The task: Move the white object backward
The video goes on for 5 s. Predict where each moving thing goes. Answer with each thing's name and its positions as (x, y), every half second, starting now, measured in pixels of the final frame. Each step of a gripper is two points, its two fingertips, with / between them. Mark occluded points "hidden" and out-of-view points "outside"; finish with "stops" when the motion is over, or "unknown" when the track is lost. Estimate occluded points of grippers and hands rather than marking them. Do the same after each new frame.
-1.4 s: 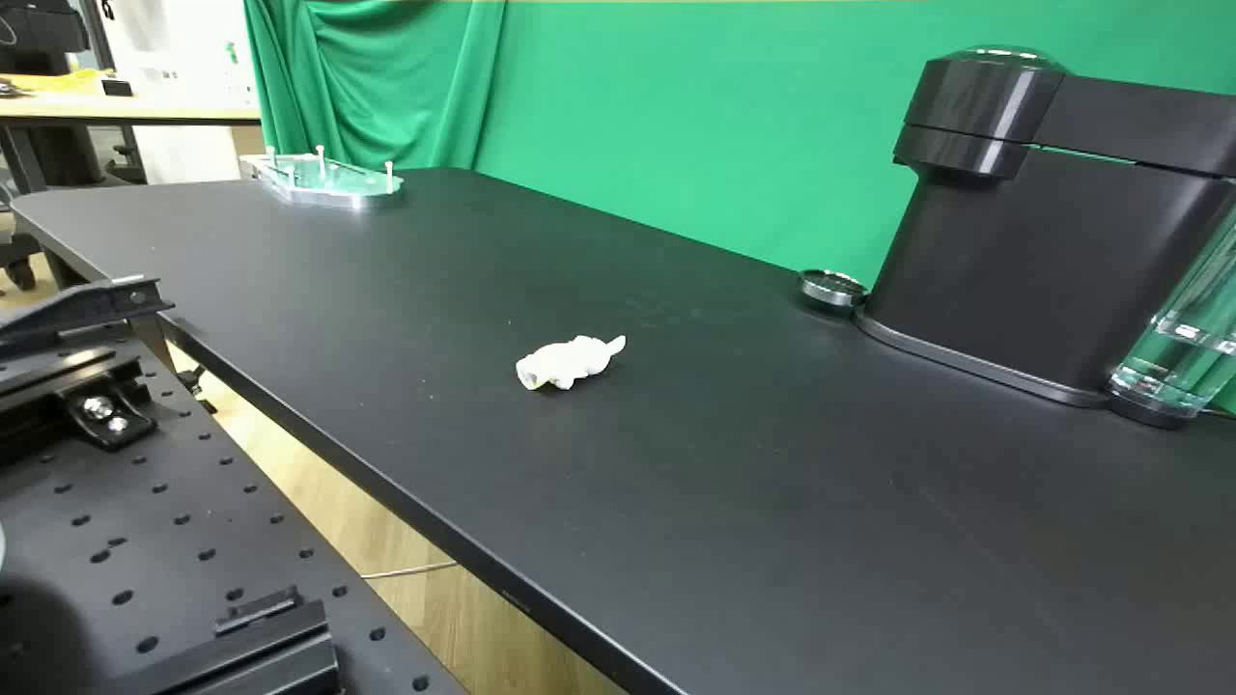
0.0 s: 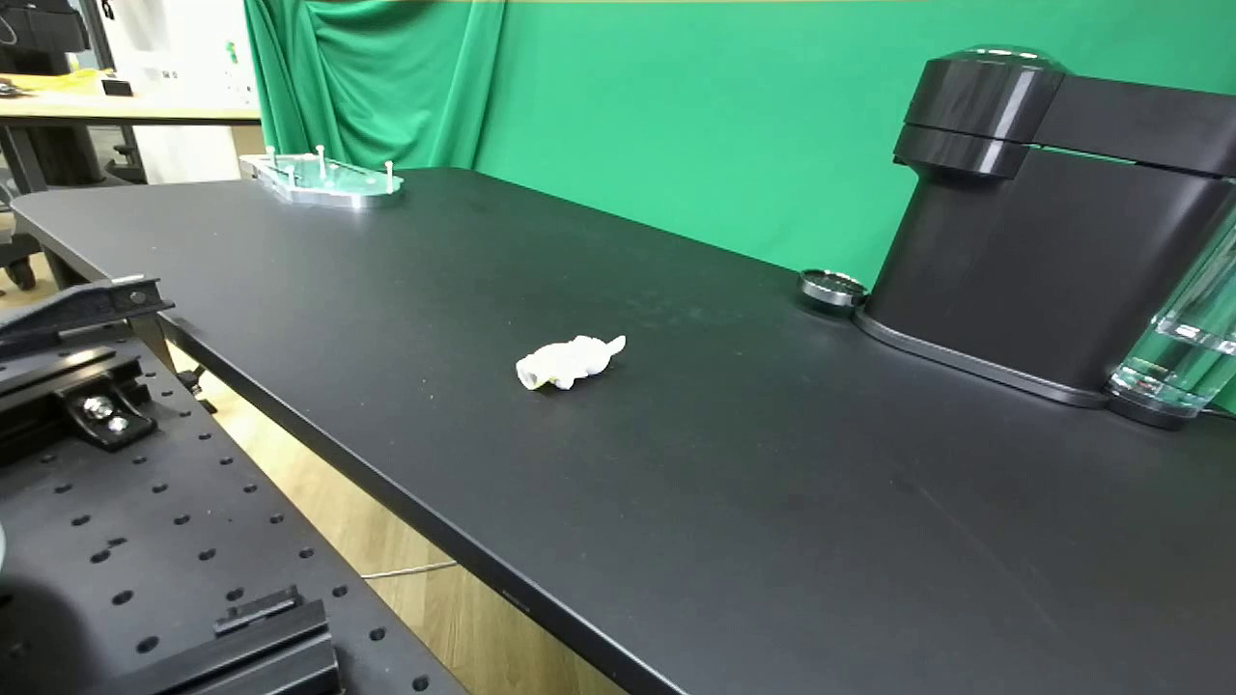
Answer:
small white figurine: (568, 361) (568, 361) (568, 361) (568, 361) (568, 361) (568, 361) (568, 361) (569, 367) (583, 359) (650, 300) (694, 255)
black two-finger gripper: outside outside outside outside (552, 174)/(628, 216) (549, 238)/(619, 284) (545, 303)/(611, 353) (552, 355)/(587, 383) (571, 357)/(593, 376) (642, 298)/(663, 315) (684, 255)/(705, 270)

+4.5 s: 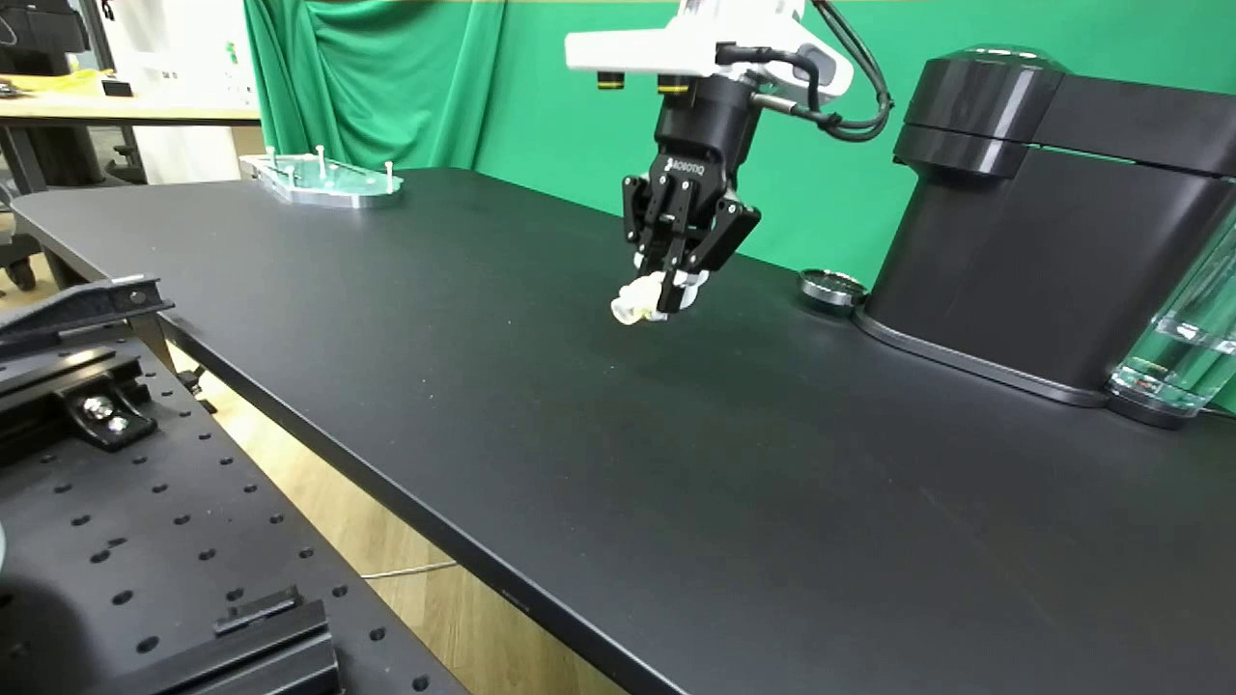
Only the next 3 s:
small white figurine: (655, 295) (696, 252) (691, 276) (688, 318) stops
black two-finger gripper: (647, 293)/(668, 311) (687, 252)/(708, 267) (680, 274)/(701, 290) (674, 292)/(705, 309) (663, 278)/(720, 300) (663, 249)/(732, 266) (653, 228)/(720, 239)

